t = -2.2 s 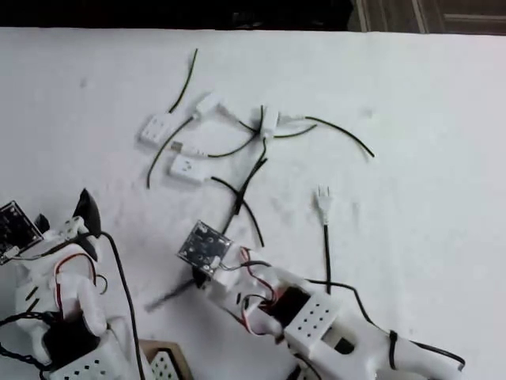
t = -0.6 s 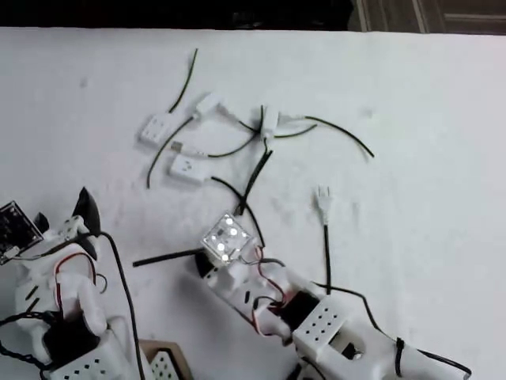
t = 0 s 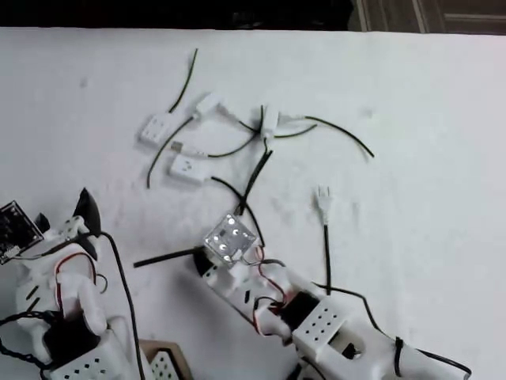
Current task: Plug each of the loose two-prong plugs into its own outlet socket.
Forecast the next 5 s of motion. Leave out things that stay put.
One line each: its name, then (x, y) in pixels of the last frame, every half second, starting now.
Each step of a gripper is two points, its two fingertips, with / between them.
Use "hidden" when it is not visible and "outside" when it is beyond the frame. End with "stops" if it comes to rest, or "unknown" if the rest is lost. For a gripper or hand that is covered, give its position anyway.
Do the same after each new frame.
white socket with black cord: hidden hidden hidden (224, 247) (224, 247) (225, 245) hidden hidden hidden (217, 134) (217, 134)
right gripper: (194, 252)/(203, 244) (191, 247)/(200, 239) (196, 257)/(205, 248) (201, 265)/(210, 255) (203, 265)/(212, 256) (197, 258)/(206, 249) (194, 214)/(204, 206) (225, 146)/(237, 139) (260, 112)/(276, 104) (268, 116)/(295, 108) (308, 168)/(337, 161)

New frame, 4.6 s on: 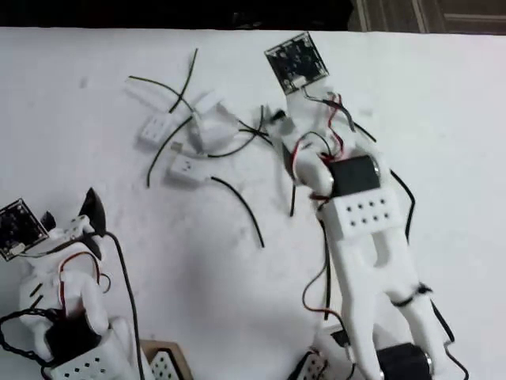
left gripper: (47, 211)/(91, 188) (47, 211)/(91, 188) (83, 206)/(126, 196) (123, 193)/(162, 197) (167, 157)/(196, 178) (180, 150)/(207, 176) (185, 149)/(189, 177) (187, 149)/(179, 178) (184, 150)/(179, 179) (185, 150)/(184, 177) (187, 149)/(191, 175)
right gripper: (270, 117)/(299, 109) (318, 180)/(346, 174) (309, 197)/(338, 192) (303, 211)/(331, 206) (307, 211)/(335, 206) stops

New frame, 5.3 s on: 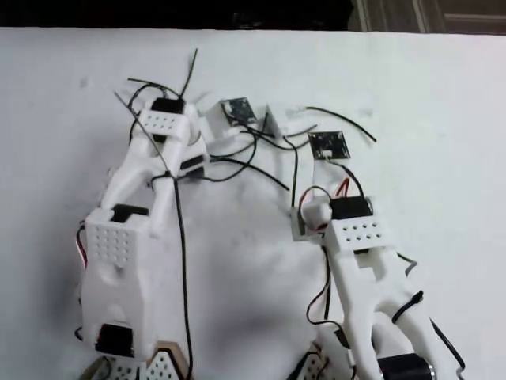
white socket with black cord: (190, 163) (185, 168) (182, 146) (195, 193) (209, 245) (209, 245) (209, 245) (209, 245) hidden hidden (179, 233)
left gripper: (188, 148)/(195, 174) (183, 153)/(191, 179) (169, 143)/(190, 161) (156, 165)/(186, 184) (153, 195)/(187, 218) (186, 225)/(214, 253) (194, 235)/(222, 264) (196, 238)/(226, 266) (201, 241)/(232, 269) (188, 226)/(212, 249) (166, 217)/(192, 241)

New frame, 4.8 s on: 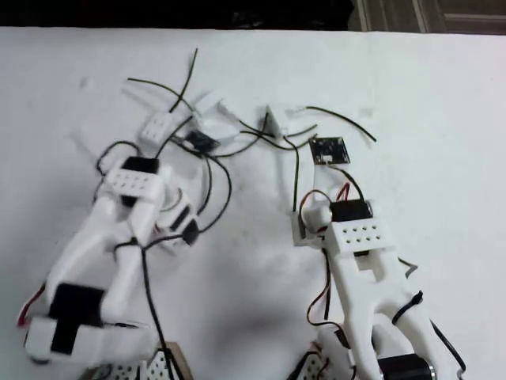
white plug with thick black cord: hidden hidden hidden (323, 206) (318, 203) hidden (274, 222) (274, 222) (274, 222) hidden hidden
left gripper: (171, 218)/(195, 241) (160, 215)/(188, 241) (129, 230)/(162, 244) (122, 236)/(156, 251) (116, 237)/(151, 253) stops
right gripper: (308, 218)/(336, 213) (308, 218)/(336, 213) (308, 215)/(336, 211) (311, 207)/(337, 204) (311, 201)/(328, 202) (285, 196)/(297, 204) (269, 215)/(289, 216) (273, 227)/(282, 212) (276, 229)/(272, 212) (270, 225)/(267, 213) (261, 217)/(265, 206)

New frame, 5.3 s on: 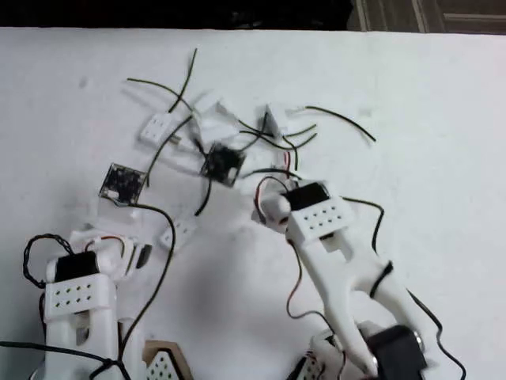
white plug with thick black cord: hidden (257, 203) (232, 211) (220, 235) (203, 252) (196, 250) hidden hidden hidden hidden hidden
left gripper: (115, 237)/(151, 252) (114, 222)/(150, 233) (109, 184)/(147, 186) (149, 170)/(189, 175) (178, 191)/(216, 207) (122, 201)/(162, 207) (60, 208)/(102, 201) (38, 218)/(80, 210) stops
right gripper: (256, 212)/(263, 202) (246, 202)/(258, 193) (216, 203)/(232, 196) (202, 228)/(216, 219) (193, 251)/(207, 236) (187, 251)/(200, 237) (172, 242)/(182, 233) (159, 238)/(168, 229) (159, 239)/(168, 230) (162, 242)/(172, 232) (166, 242)/(176, 232)

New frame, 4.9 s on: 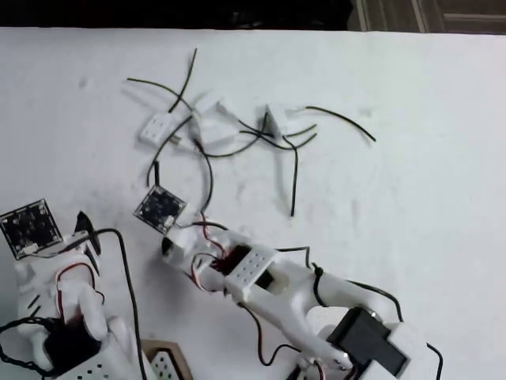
white socket with black cord: (157, 129) (157, 129) (157, 129) (157, 129) (157, 129) (157, 129) (157, 129) (157, 129) (157, 129) (154, 126) (138, 110)
left gripper: (39, 219)/(81, 211) (39, 219)/(81, 211) (39, 219)/(81, 211) (39, 220)/(81, 212) (42, 219)/(84, 212) (47, 215)/(89, 210) (74, 188)/(116, 185) (113, 136)/(145, 150) (139, 116)/(163, 140) (145, 117)/(166, 133) (130, 103)/(151, 117)
right gripper: (164, 243)/(173, 233) (176, 238)/(186, 228) (189, 234)/(198, 224) (220, 185)/(231, 177) (237, 179)/(253, 170) (238, 207)/(264, 192) (242, 214)/(267, 198) (244, 218)/(269, 203) stops

